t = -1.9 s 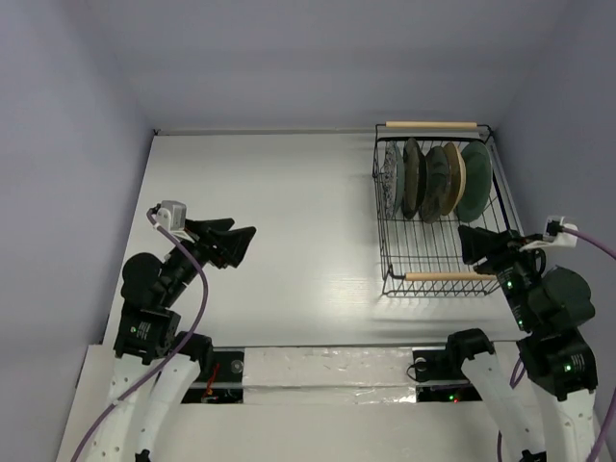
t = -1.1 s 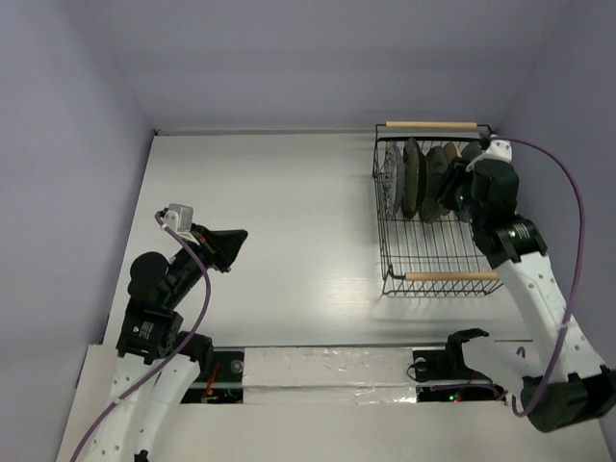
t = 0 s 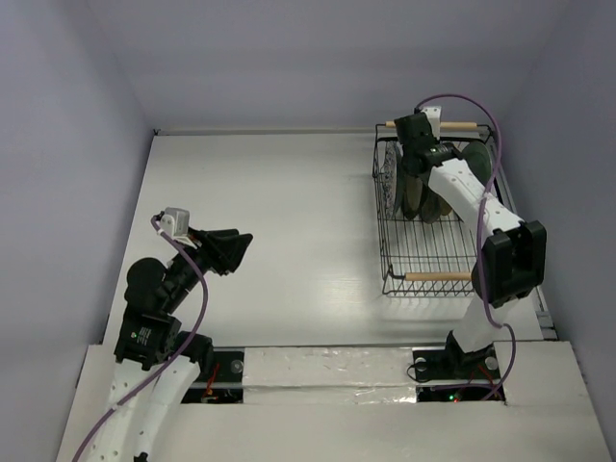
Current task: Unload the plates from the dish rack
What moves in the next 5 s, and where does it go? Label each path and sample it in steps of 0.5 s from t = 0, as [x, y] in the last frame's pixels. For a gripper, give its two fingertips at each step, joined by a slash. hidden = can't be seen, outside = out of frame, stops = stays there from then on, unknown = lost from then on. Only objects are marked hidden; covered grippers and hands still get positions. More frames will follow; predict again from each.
cream plate with dark rim: [414, 178] [419, 163] [423, 147] [335, 172] [266, 207] [258, 213] stops
white plate with blue floral pattern: [393, 179] [393, 179] [393, 179] [393, 179] [393, 179] [393, 179] [393, 179] hidden hidden [393, 179] [407, 153]
right gripper: [409, 170]/[421, 170] [415, 160]/[425, 160] [420, 149]/[429, 149] [348, 169]/[354, 173] [288, 199]/[293, 204] [275, 208]/[287, 214] [300, 185]/[308, 198] [357, 153]/[355, 174] [370, 167]/[376, 176] [382, 180]/[396, 179] [401, 158]/[410, 157]

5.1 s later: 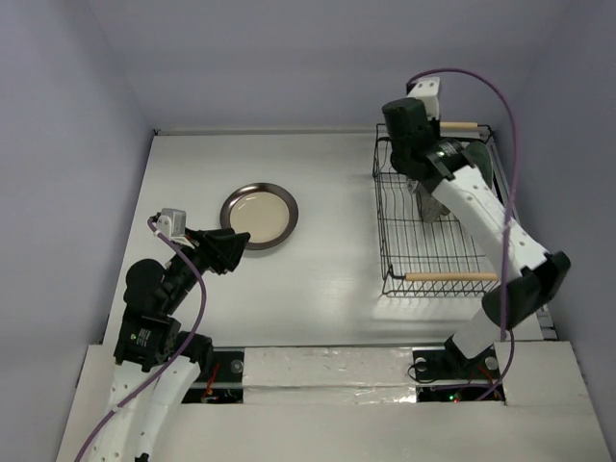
white plate with blue floral pattern: [411, 147] [327, 136] [270, 207] [265, 214] stops
gray plate with deer pattern: [434, 184] hidden [434, 184] [434, 184] [434, 184] [434, 184] [434, 184] [434, 184] [434, 184] [441, 162] [341, 168]
right gripper: [405, 152]/[413, 152] [353, 140]/[359, 146] [293, 203]/[298, 207] [287, 210]/[293, 214] [281, 213]/[302, 219] [342, 187]/[344, 204] [419, 189]/[434, 193] [426, 184]/[442, 184] [432, 182]/[440, 182] [447, 181]/[453, 185] [363, 172]/[369, 179]

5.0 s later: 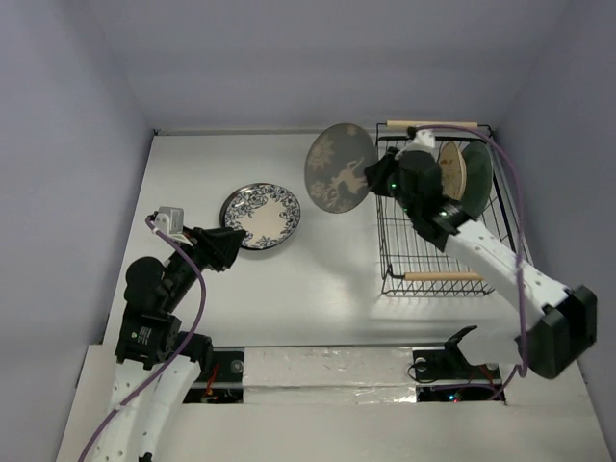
gray plate with deer pattern: [342, 167] [286, 206] [271, 209] [262, 212] stops
tan plate with bird pattern: [450, 178] [450, 178] [450, 178] [450, 178] [450, 178] [450, 178] [450, 178] [450, 178] [449, 173] [419, 161] [298, 201]
right gripper: [364, 171]/[370, 179] [308, 205]/[314, 210] [291, 205]/[296, 210] [268, 214]/[288, 221] [303, 209]/[309, 221] [404, 176]/[413, 195] [434, 186]/[450, 189] [439, 181]/[455, 182] [443, 179]/[451, 181] [421, 182]/[426, 185] [317, 208]/[322, 212]

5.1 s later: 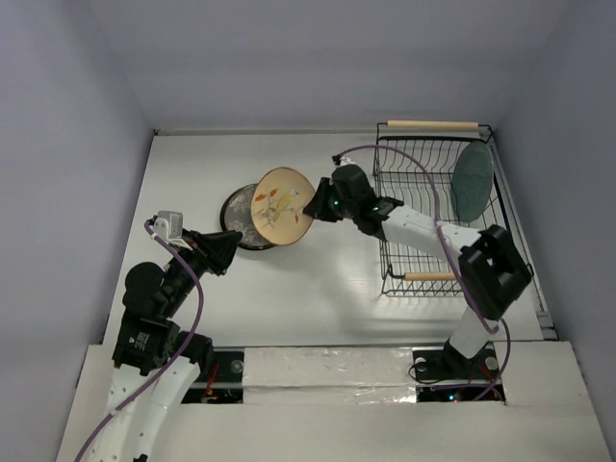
tan plate with bird pattern: [283, 206] [267, 213] [262, 212] stops
teal plate: [473, 181] [473, 181] [473, 181] [473, 181] [473, 181] [472, 181] [472, 180] [471, 180] [475, 170] [437, 154] [346, 146]
black wire dish rack with wooden handles: [447, 210] [447, 210] [447, 210] [447, 210] [447, 210] [445, 209] [441, 207] [437, 205] [428, 201] stops
right gripper: [303, 211]/[309, 216] [282, 219]/[293, 223] [268, 221]/[288, 226] [322, 209]/[340, 216] [426, 184]/[441, 194] [465, 186]/[482, 188] [468, 185]/[481, 187] [471, 185]/[480, 187] [478, 178]/[485, 181] [449, 165]/[455, 170] [371, 154]/[379, 162]

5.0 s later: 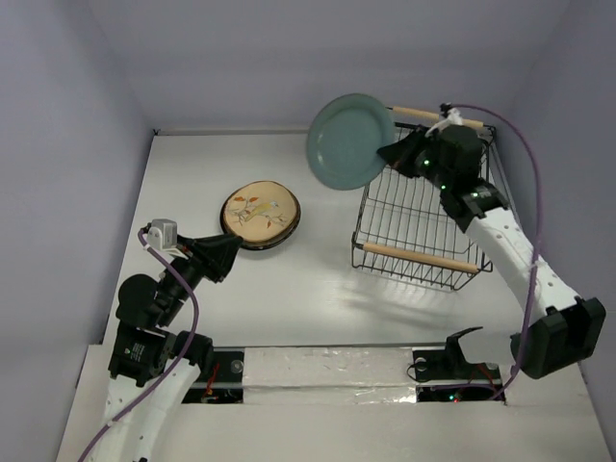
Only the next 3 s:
teal plate: [351, 142] [282, 194] [262, 208] stops
black wire dish rack with wooden handles: [426, 200] [426, 200] [426, 200] [426, 200] [429, 201] [438, 205] [449, 210]
right gripper: [376, 151]/[384, 159] [306, 194]/[311, 199] [286, 207]/[293, 212] [279, 212]/[302, 219] [297, 215]/[320, 221] [328, 241]/[347, 247] [344, 246]/[365, 251]

